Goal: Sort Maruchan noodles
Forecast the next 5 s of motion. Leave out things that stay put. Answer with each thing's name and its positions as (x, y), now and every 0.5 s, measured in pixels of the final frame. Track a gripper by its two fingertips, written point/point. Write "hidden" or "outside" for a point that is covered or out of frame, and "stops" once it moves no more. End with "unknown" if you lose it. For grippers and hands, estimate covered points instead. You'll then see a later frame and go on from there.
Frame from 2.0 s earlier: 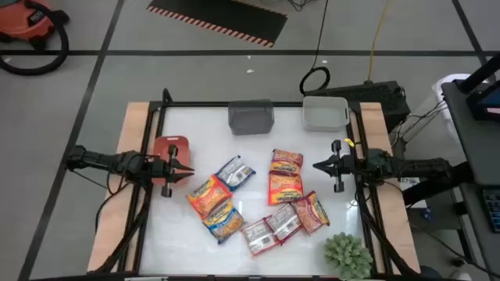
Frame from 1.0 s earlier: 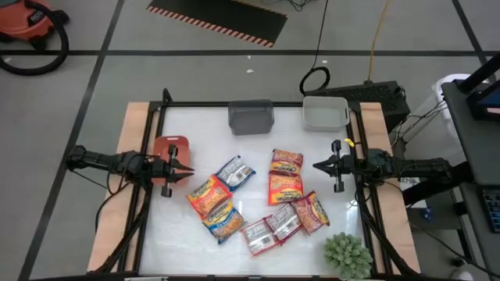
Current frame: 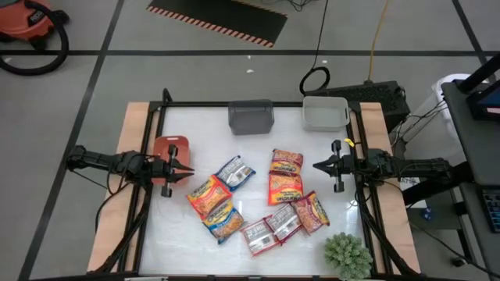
robot's right gripper: (312, 167)/(312, 167) (312, 167)/(312, 167) (312, 167)/(312, 167) (312, 167)/(312, 167) (316, 162)/(316, 162) (318, 159)/(318, 159) (309, 150)/(309, 150) (297, 153)/(297, 153) (289, 180)/(289, 180) (290, 183)/(290, 183) (292, 188)/(292, 188)

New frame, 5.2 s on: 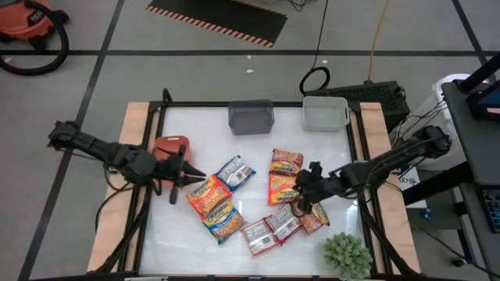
maroon and yellow ramen packet: (286, 163) (286, 163) (286, 163) (286, 162) (286, 160) (286, 160) (285, 159) (282, 158) (274, 168) (268, 173) (270, 192)
robot's left gripper: (207, 176)/(207, 179) (225, 185)/(225, 189) (224, 188)/(223, 192) (220, 200)/(219, 203) (219, 201)/(218, 205) (218, 203)/(217, 207) (218, 213)/(217, 216) (218, 212)/(217, 216) (223, 199)/(223, 202) (232, 195)/(232, 198) (249, 181)/(251, 198)
robot's right gripper: (293, 188)/(293, 188) (296, 187)/(296, 187) (296, 181)/(297, 176) (295, 176)/(296, 170) (293, 173)/(293, 171) (293, 172)/(295, 166) (297, 167)/(299, 163) (293, 163)/(293, 163) (278, 167)/(278, 167) (271, 168)/(271, 168) (270, 167)/(270, 167)

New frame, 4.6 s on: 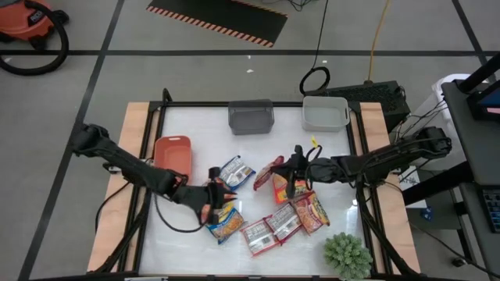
maroon and yellow ramen packet: (268, 173) (270, 197) (270, 197) (270, 197) (269, 197) (269, 197) (269, 197) (269, 197) (269, 197) (265, 198) (261, 197)
robot's left gripper: (237, 194)/(237, 198) (251, 181)/(253, 200) stops
robot's right gripper: (270, 169)/(270, 169) (269, 171)/(269, 171) (273, 185)/(273, 185) (281, 194)/(280, 190) (279, 195)/(279, 188) (274, 205)/(273, 198) (278, 207)/(277, 200) (289, 204)/(285, 195) (284, 205)/(281, 198) (277, 202)/(277, 202) (266, 194)/(266, 194)

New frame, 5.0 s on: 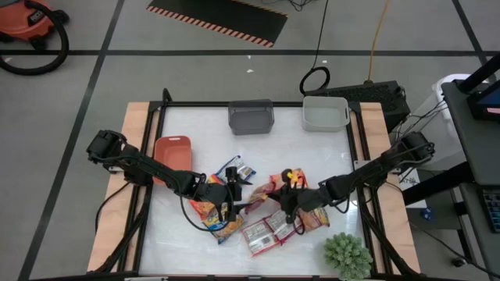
maroon and yellow ramen packet: (261, 197) (261, 191) (261, 185) (262, 184) (265, 183) (266, 179) (266, 175) (264, 170) (261, 165) (251, 159) (235, 154)
robot's left gripper: (252, 184)/(252, 203) (251, 184)/(251, 203) (250, 177)/(253, 196) (257, 178)/(260, 196) (259, 176)/(262, 189) (261, 178)/(262, 186) (261, 173)/(262, 180) (261, 165)/(263, 172) (261, 162)/(263, 169) (248, 158)/(251, 166) (229, 151)/(232, 157)
robot's right gripper: (266, 194)/(266, 194) (266, 182)/(266, 182) (265, 179)/(265, 179) (265, 177)/(265, 177) (264, 177)/(264, 177) (264, 177)/(264, 177) (264, 177)/(264, 177) (264, 177)/(264, 176) (273, 180)/(275, 172) (280, 179)/(282, 170) (271, 189)/(272, 179)

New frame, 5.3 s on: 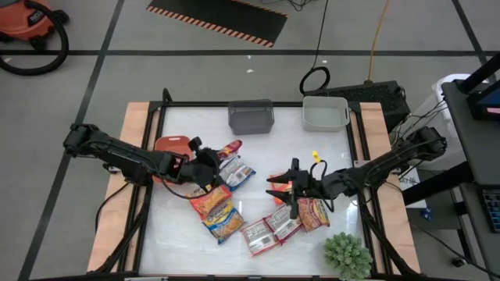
maroon and yellow ramen packet: (226, 152) (207, 147) (191, 144) (180, 146) (175, 148) (175, 152) (177, 156) stops
robot's left gripper: (221, 151)/(224, 157) (204, 147)/(208, 152) (189, 143)/(193, 149) (172, 145)/(176, 150) (166, 147)/(172, 151) (160, 150)/(168, 153) (164, 151)/(173, 155) (190, 156)/(197, 162) (202, 158)/(208, 165) (205, 168)/(210, 175) (213, 171)/(217, 179)
robot's right gripper: (266, 190)/(267, 180) (265, 187)/(267, 178) (265, 185)/(267, 176) (265, 183)/(266, 174) (265, 183)/(267, 174) (265, 182)/(267, 173) (265, 180)/(267, 172) (266, 184)/(267, 175) (257, 185)/(259, 176) (249, 181)/(251, 173) (250, 178)/(251, 171)

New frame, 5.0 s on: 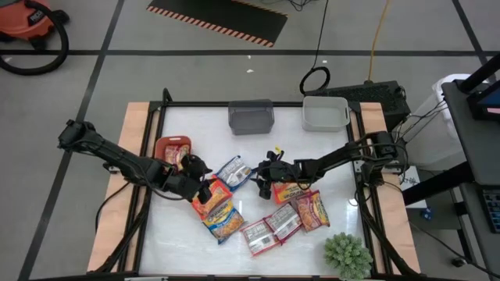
blue and white ramen packet: (235, 173) (235, 173) (233, 173) (233, 173) (234, 173) (239, 178) (245, 185) (252, 191) (252, 193) (253, 198) (258, 206)
robot's left gripper: (213, 171)/(217, 179) (213, 169)/(218, 177) (213, 168)/(218, 176) (213, 168)/(218, 176) (221, 172)/(226, 180) (224, 177)/(228, 185) (230, 180)/(234, 194) (245, 187)/(246, 202) (247, 179)/(248, 195) (248, 182)/(248, 201) (251, 193)/(248, 210)
robot's right gripper: (250, 178)/(251, 171) (252, 179)/(255, 170) (250, 178)/(251, 172) (249, 175)/(249, 175) (247, 174)/(247, 174) (251, 174)/(251, 174) (252, 184)/(252, 184) (256, 191)/(256, 191) (257, 193)/(257, 193) (256, 195)/(256, 195) (257, 200)/(257, 200)

